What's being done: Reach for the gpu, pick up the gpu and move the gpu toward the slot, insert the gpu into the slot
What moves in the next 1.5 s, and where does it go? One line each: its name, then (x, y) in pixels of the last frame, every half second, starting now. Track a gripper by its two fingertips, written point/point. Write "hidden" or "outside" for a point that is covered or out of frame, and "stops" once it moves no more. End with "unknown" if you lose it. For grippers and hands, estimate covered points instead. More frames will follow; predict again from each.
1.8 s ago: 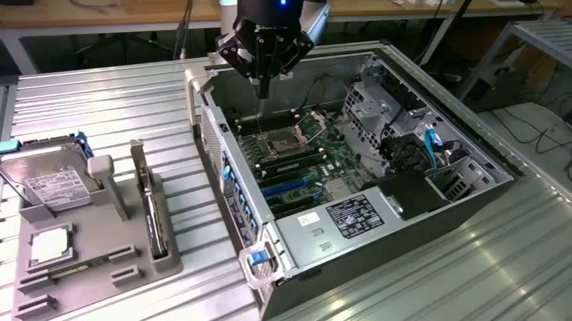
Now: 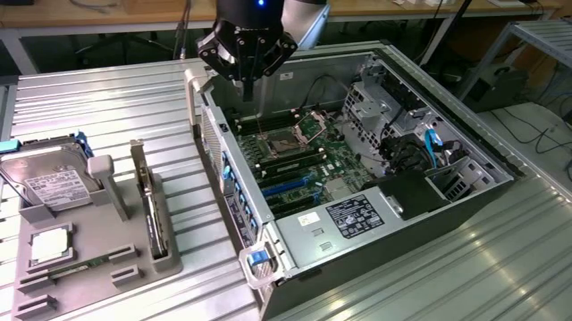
gripper: (248, 97)/(248, 97) (241, 98)/(241, 98) (235, 100)/(234, 100) (227, 102)/(227, 102)

